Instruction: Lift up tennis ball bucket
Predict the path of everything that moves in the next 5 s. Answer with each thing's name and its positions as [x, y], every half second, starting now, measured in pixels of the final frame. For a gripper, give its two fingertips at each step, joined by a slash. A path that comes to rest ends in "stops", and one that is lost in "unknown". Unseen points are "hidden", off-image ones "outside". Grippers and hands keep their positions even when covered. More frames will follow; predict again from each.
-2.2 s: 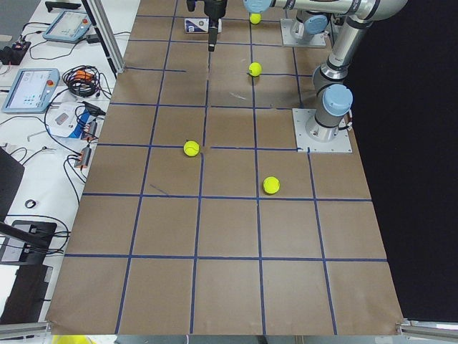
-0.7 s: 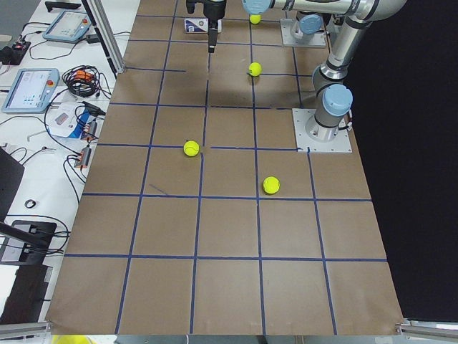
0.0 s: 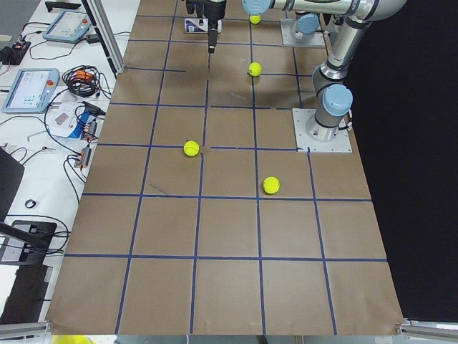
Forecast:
clear tennis ball can: [203, 26] [203, 26] [202, 24] [198, 27] [189, 38] [181, 50] [182, 59] [184, 68] hidden hidden hidden
robot's left gripper: [211, 53]/[211, 39] [211, 53]/[211, 39] [211, 53]/[211, 39] [211, 53]/[211, 39] [211, 53]/[211, 39] [211, 53]/[211, 39] [211, 53]/[211, 39] [209, 53]/[210, 39] [192, 61]/[195, 46] [179, 76]/[180, 60] [177, 78]/[176, 61]
robot's right gripper: [202, 22]/[202, 13] [200, 29]/[201, 20] [200, 29]/[201, 23] [196, 25]/[195, 19] [190, 32]/[183, 27] [189, 52]/[178, 48] [189, 63]/[178, 60] [192, 67]/[178, 64] [189, 59]/[172, 55] [180, 25]/[168, 17] outside

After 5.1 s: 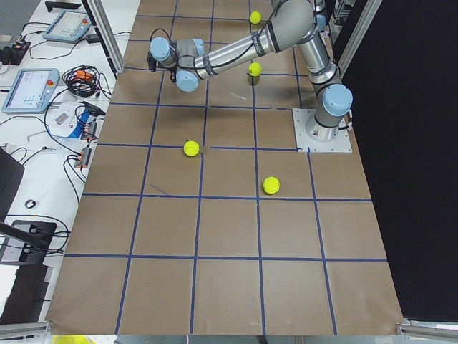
clear tennis ball can: hidden hidden hidden [185, 64] [183, 62] [181, 60] [180, 61] [180, 66] [180, 69] stops
robot's left gripper: [178, 77]/[177, 60] [182, 76]/[181, 59] [181, 79]/[180, 62] [180, 73]/[179, 64] [176, 54]/[175, 53] [176, 45]/[176, 44] [179, 43]/[179, 43] [180, 50]/[180, 49] [178, 49]/[180, 44] [178, 38]/[183, 26] [195, 36]/[198, 21]

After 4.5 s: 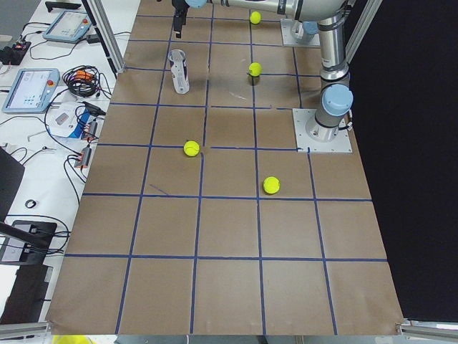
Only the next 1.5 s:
robot's left gripper: [179, 38]/[183, 25] [196, 36]/[199, 21] [206, 43]/[208, 28] [206, 44]/[208, 30]

